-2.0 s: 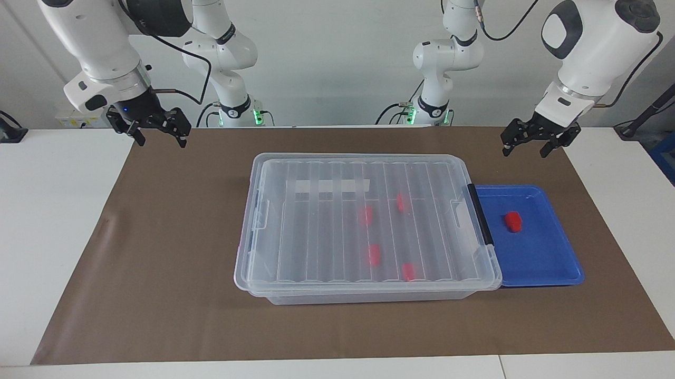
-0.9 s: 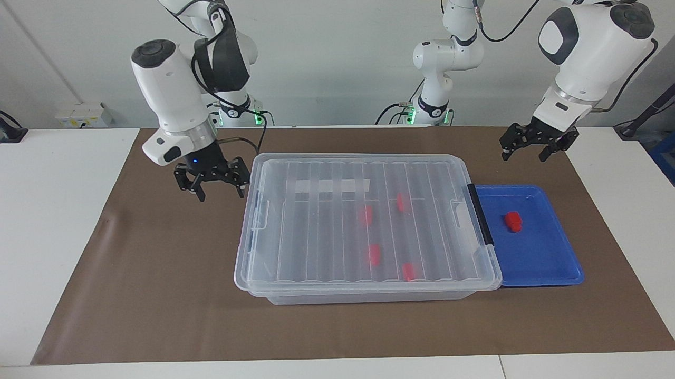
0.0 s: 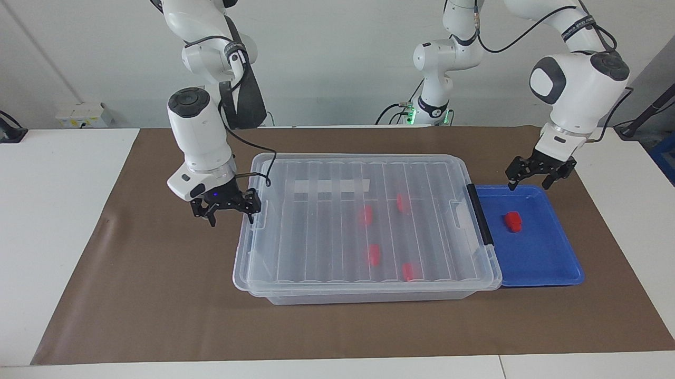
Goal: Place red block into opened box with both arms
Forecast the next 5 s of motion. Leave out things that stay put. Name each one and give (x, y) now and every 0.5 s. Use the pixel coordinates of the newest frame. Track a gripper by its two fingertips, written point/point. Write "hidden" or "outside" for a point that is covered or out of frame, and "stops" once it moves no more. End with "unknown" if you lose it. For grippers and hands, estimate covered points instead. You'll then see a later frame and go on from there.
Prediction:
clear plastic lid: (361, 219) (342, 219) (316, 219) (298, 219) (284, 218) (277, 218) stops
red block: (513, 221) (513, 221) (513, 221) (514, 221) (519, 220) (527, 210) (508, 191) (473, 198) (444, 213) (427, 231) (421, 238)
robot's left gripper: (514, 187)/(546, 186) (505, 204)/(534, 203) (503, 213)/(530, 212) (500, 220)/(527, 220) (510, 223)/(520, 223) (524, 209)/(535, 209) (504, 186)/(515, 184) (466, 192)/(477, 189) (435, 214)/(445, 211) (418, 233)/(428, 231) (415, 240)/(425, 238)
robot's right gripper: (215, 224)/(250, 221) (196, 223)/(232, 222) (169, 223)/(206, 223) (149, 220)/(186, 221) (135, 216)/(173, 218) (129, 215)/(168, 216) (125, 213)/(164, 215) (122, 197)/(163, 199) (131, 147)/(169, 153) (136, 147)/(174, 153) (140, 147)/(177, 152)

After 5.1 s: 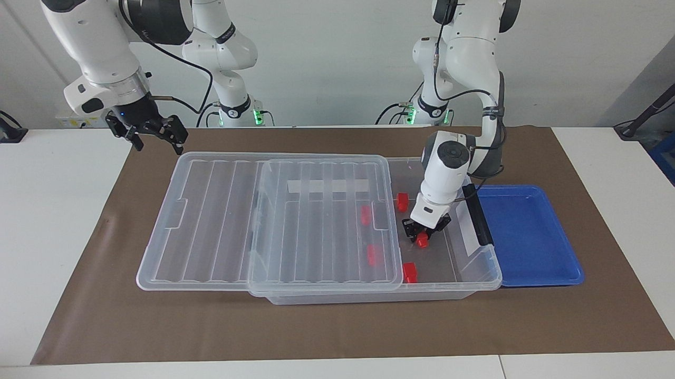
clear plastic lid: (275, 218) (275, 218) (275, 218) (275, 218) (275, 218) (275, 218) (275, 218) (277, 218) (292, 218) (321, 218) (341, 218)
robot's left gripper: (413, 240)/(426, 238) (410, 236)/(436, 229) (419, 216)/(447, 208) (446, 190)/(477, 182) (484, 158)/(518, 154) (493, 149)/(528, 147) (505, 147)/(539, 148) stops
robot's right gripper: (142, 148)/(179, 152) (143, 148)/(180, 152) (143, 148)/(180, 152) (143, 148)/(180, 152) (143, 148)/(180, 152) (136, 157)/(158, 158) (124, 199)/(124, 199) (142, 233)/(142, 233) (169, 237)/(169, 237) (201, 236)/(201, 236) (221, 234)/(221, 234)

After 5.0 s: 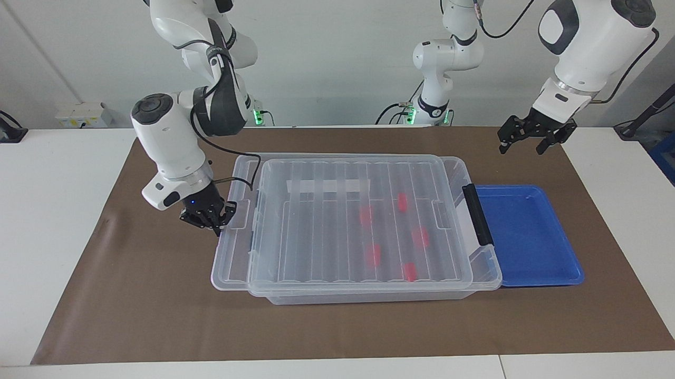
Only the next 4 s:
clear plastic lid: (341, 218) (354, 218) stops
robot's right gripper: (220, 234)/(221, 234) (234, 231)/(235, 231) (235, 231)/(235, 231) (239, 230)/(239, 230) (208, 228)/(209, 228) (157, 173)/(187, 175) (145, 141)/(183, 144) stops

